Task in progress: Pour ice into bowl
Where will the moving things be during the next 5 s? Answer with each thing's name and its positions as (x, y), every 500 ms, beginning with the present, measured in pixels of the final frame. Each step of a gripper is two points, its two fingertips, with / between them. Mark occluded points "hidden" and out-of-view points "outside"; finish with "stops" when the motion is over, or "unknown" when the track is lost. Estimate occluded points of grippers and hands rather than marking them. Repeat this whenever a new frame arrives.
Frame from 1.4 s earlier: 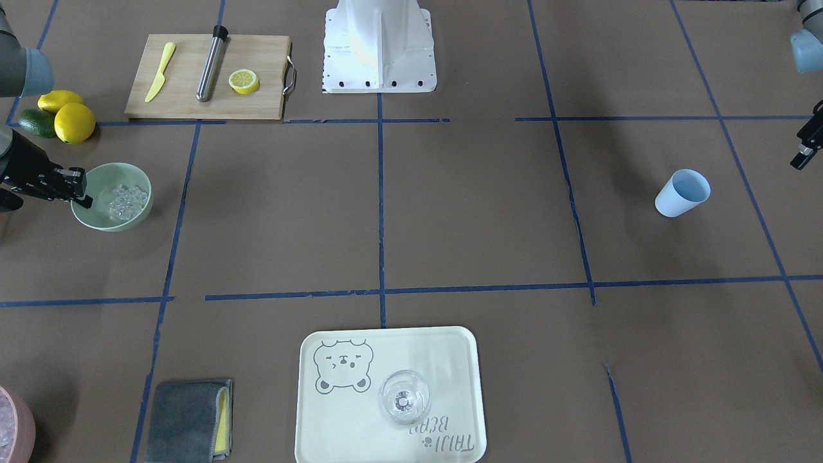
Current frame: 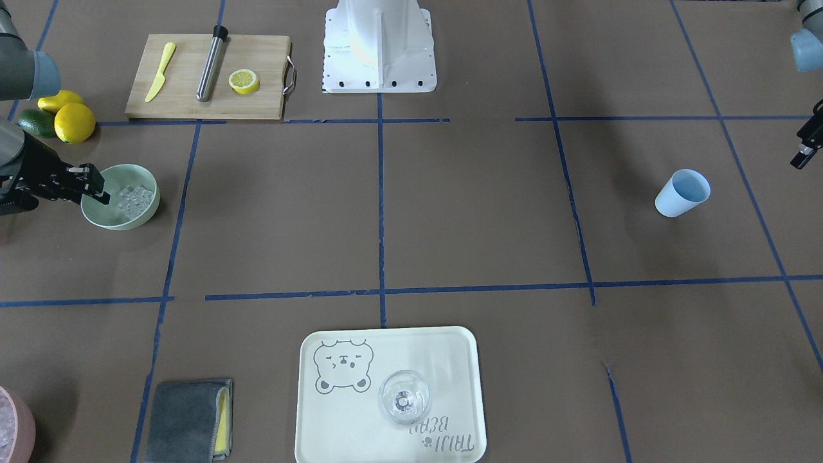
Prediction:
robot's left gripper: outside/(797, 168) outside/(797, 168) outside/(796, 173) outside outside outside outside/(793, 141) outside/(778, 143) outside/(784, 141) outside/(809, 141) outside
robot's right gripper: (108, 199)/(92, 202) (74, 189)/(33, 198) outside outside outside outside outside outside outside outside outside

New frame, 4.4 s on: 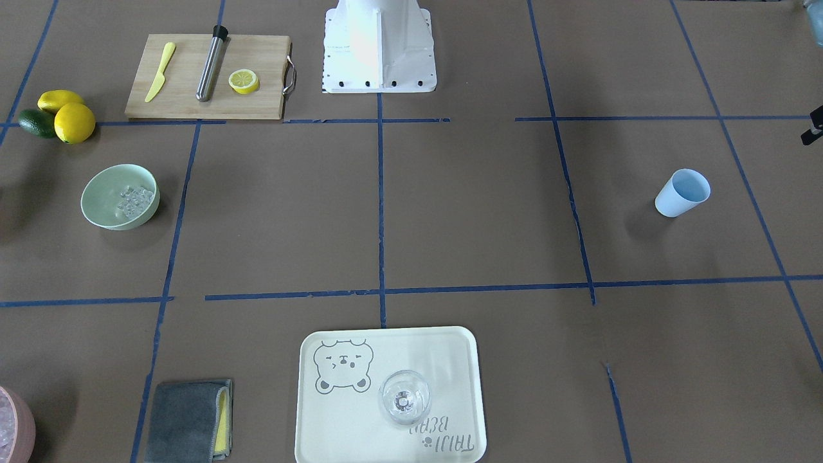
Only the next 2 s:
robot's left gripper: outside/(805, 141) outside outside stops

